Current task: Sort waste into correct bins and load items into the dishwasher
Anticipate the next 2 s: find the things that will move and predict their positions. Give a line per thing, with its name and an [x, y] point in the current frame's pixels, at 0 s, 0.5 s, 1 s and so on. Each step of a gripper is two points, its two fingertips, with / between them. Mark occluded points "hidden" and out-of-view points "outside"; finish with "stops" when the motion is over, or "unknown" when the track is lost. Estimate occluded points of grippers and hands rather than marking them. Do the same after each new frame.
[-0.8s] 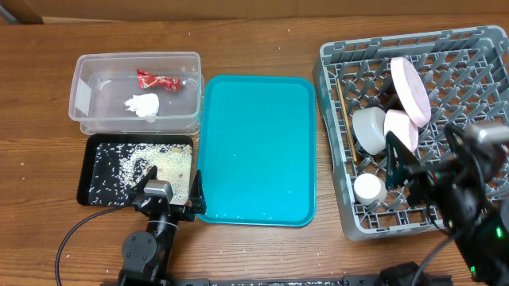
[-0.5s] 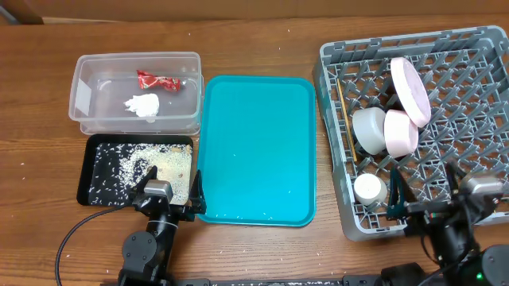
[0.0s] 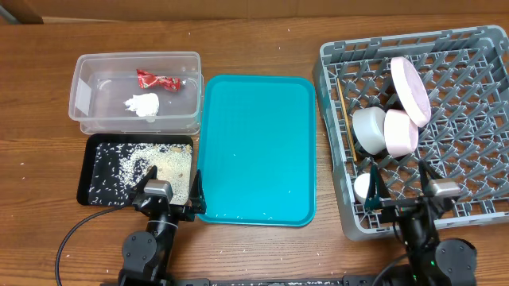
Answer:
robot's right gripper: [373, 166]/[418, 162] [356, 163]/[397, 157] stops

